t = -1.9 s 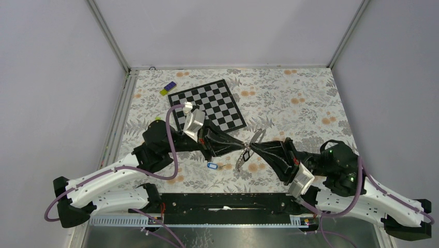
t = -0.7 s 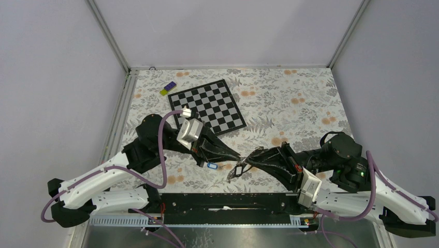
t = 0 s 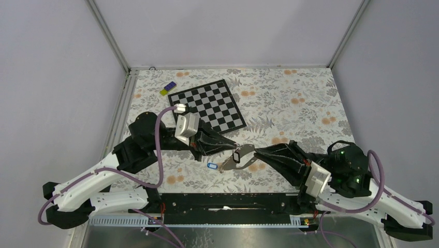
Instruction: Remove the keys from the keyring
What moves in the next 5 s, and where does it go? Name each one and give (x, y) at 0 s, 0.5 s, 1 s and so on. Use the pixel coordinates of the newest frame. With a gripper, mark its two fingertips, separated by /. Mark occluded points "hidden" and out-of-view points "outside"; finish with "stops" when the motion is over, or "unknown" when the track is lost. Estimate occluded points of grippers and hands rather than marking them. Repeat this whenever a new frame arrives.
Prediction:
large flat metal keyring plate: (239, 158) (237, 144) (235, 138) (235, 141) (234, 147) (232, 153) (231, 158) (230, 158) stops
key with black tag: (237, 156) (236, 142) (236, 135) (234, 138) (234, 146) (233, 154) (227, 154) (223, 153) (225, 154) (227, 155) (229, 156)
robot's left gripper: (237, 145)/(237, 145) (235, 133)/(235, 133) (234, 119)/(234, 119) (233, 127)/(233, 127) (228, 141)/(228, 141) (231, 147)/(231, 147) stops
robot's right gripper: (253, 153)/(254, 151) (245, 139)/(254, 118) (242, 136)/(245, 129) (240, 138)/(241, 132) (242, 145)/(243, 140) (240, 150)/(241, 143) (233, 154)/(233, 146) stops

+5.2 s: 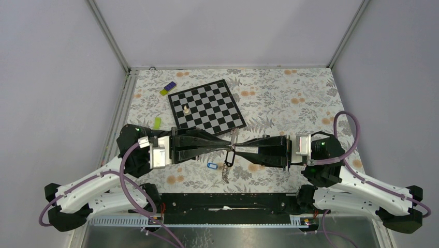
large flat metal keyring plate: (230, 156) (233, 155) (230, 156) (230, 152) (231, 148) (233, 146) (235, 146) (235, 149) (232, 168) (232, 177) (232, 178)
key with black tag: (230, 157) (228, 156) (231, 156) (231, 152) (232, 149) (232, 146) (237, 146) (232, 151) (231, 170) (226, 179) (226, 179)
robot's left gripper: (230, 146)/(230, 146) (232, 146)/(232, 146) (233, 145)/(233, 145) (234, 143)/(234, 143) (236, 140)/(236, 140) (237, 135)/(237, 135) (239, 137)/(239, 137) (233, 141)/(233, 141) (233, 163)/(233, 163) (230, 177)/(229, 177) (229, 173)/(229, 173)
robot's right gripper: (232, 150)/(233, 144) (233, 149)/(233, 145) (233, 146)/(233, 146) (233, 144)/(233, 144) (234, 140)/(234, 140) (234, 134)/(234, 134) (241, 140)/(245, 128) (249, 145)/(252, 131) (259, 139)/(264, 124) (237, 148)/(240, 133) (238, 167)/(237, 149)

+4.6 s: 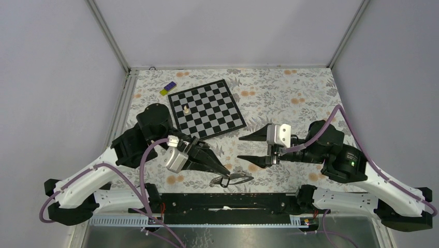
key with black tag: (225, 181) (226, 179) (226, 179) (226, 178) (227, 177) (226, 172) (227, 169) (227, 170) (227, 170) (228, 166) (230, 160)
robot's left gripper: (229, 176)/(229, 176) (230, 172)/(230, 172) (230, 172)/(230, 172) (230, 172)/(230, 172) (231, 171)/(231, 171) (231, 170)/(231, 170) (231, 170)/(231, 170) (231, 169)/(231, 169) stops
robot's right gripper: (238, 155)/(239, 139) (239, 169)/(237, 151) (234, 170)/(232, 153) (236, 169)/(235, 153) (235, 171)/(233, 155) (231, 174)/(229, 158) (232, 172)/(230, 161) (232, 170)/(230, 163) (233, 166)/(233, 165) (237, 164)/(237, 164) (239, 161)/(239, 161)

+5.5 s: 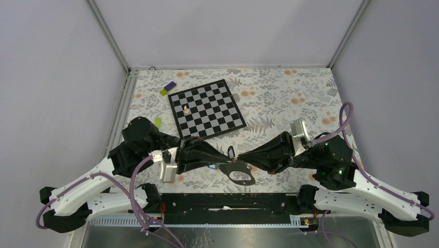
large flat metal keyring plate: (237, 173) (236, 167) (236, 165) (234, 168) (231, 167) (228, 167) (233, 167) stops
robot's left gripper: (229, 162)/(229, 162) (228, 155)/(228, 155) (229, 151)/(229, 151) (228, 152)/(228, 152) (227, 153)/(227, 153) (227, 154)/(227, 154) stops
robot's right gripper: (239, 156)/(239, 156) (238, 148)/(238, 148) (240, 144)/(240, 144) (239, 152)/(239, 152) (236, 153)/(236, 153) (236, 152)/(236, 152) (240, 151)/(240, 147) (234, 153)/(234, 144) (232, 158)/(232, 148) (232, 156)/(231, 151) (234, 154)/(234, 149)

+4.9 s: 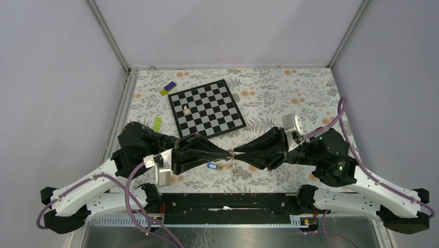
large flat metal keyring plate: (232, 168) (232, 168) (231, 167) (232, 167) (235, 167) (237, 166) (239, 166) (239, 164) (238, 161) stops
key with black tag: (230, 158) (230, 158) (230, 158) (230, 158) (230, 157) (230, 157) (231, 156) (232, 155) (233, 152) (234, 149) (231, 149)
robot's right gripper: (233, 155)/(233, 149) (234, 153)/(234, 149) (234, 153)/(234, 149) (233, 153)/(233, 149) (233, 151)/(233, 151) (235, 147)/(235, 147) (239, 147)/(239, 147) (240, 146)/(240, 146) (241, 142)/(241, 142) (241, 141)/(241, 141) (239, 145)/(239, 145)

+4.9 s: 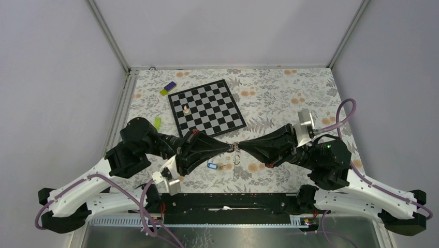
robot's right gripper: (239, 142)/(239, 142) (238, 151)/(238, 151) (234, 152)/(234, 152) (231, 149)/(231, 149) (230, 148)/(230, 148) (237, 146)/(237, 146) (237, 146)/(237, 146) (232, 151)/(233, 148) (236, 152)/(237, 142) (234, 149)/(235, 142) (234, 149)/(235, 142)

